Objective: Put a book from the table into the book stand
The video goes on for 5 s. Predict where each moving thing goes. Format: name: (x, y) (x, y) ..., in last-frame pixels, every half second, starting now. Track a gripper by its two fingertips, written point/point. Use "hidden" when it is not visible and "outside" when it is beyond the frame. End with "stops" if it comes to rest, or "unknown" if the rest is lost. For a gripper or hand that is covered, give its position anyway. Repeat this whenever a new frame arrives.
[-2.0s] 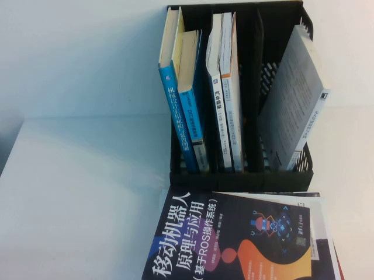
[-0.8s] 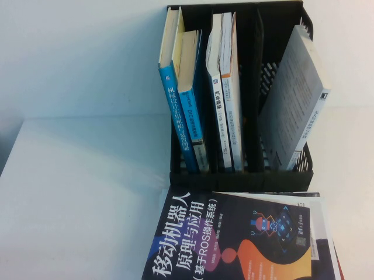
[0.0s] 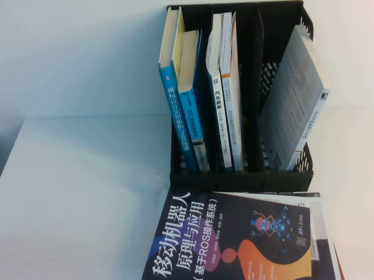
dark robotics book with orange pattern: (233, 244) (233, 244) (233, 244) (233, 244) (233, 244) (233, 244) (233, 244) (233, 244) (221, 243) (201, 242) (195, 242)
robot's left gripper: outside outside outside outside outside (84, 197)/(84, 197) (102, 204)/(102, 204) (107, 222)/(109, 220) (92, 225)/(113, 207) (115, 244)/(132, 225) (138, 253)/(148, 229)
robot's right gripper: outside outside outside outside outside outside outside (344, 239)/(344, 239) (305, 246)/(305, 246) (276, 240)/(276, 240) (276, 242)/(276, 242)

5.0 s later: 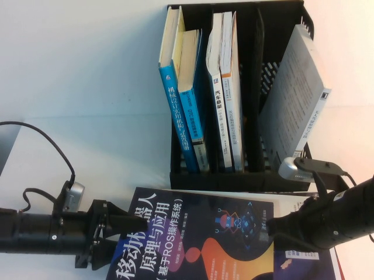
dark robotics book with orange pattern: (195, 242) (196, 241) (196, 238) (163, 150) (133, 71) (132, 42) (234, 32) (248, 51) (265, 73) (283, 91) (297, 101)
robot's left gripper: (138, 253)/(148, 229) (141, 245)/(145, 236) (141, 234)/(143, 229) (116, 162)/(119, 158) outside outside outside outside (268, 18)/(276, 17) (279, 17)/(311, 15) (265, 74)/(267, 74)
robot's right gripper: (276, 242)/(276, 242) (276, 243)/(276, 243) (283, 217)/(283, 217) (319, 173)/(319, 173) (323, 170)/(323, 170) (333, 188)/(333, 188) (348, 212)/(348, 212) (353, 219)/(353, 219) (354, 219)/(354, 219) (359, 222)/(359, 222) outside

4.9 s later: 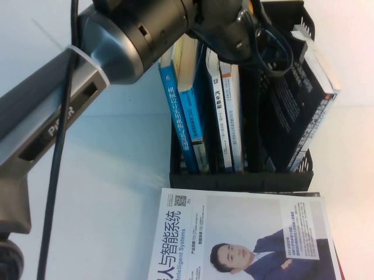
robot's left gripper: (261, 68)/(267, 69) (244, 85)/(244, 85) (209, 185)/(209, 185) (209, 209)/(209, 209) (185, 171)/(185, 171) (102, 219)/(102, 219) outside outside outside outside outside

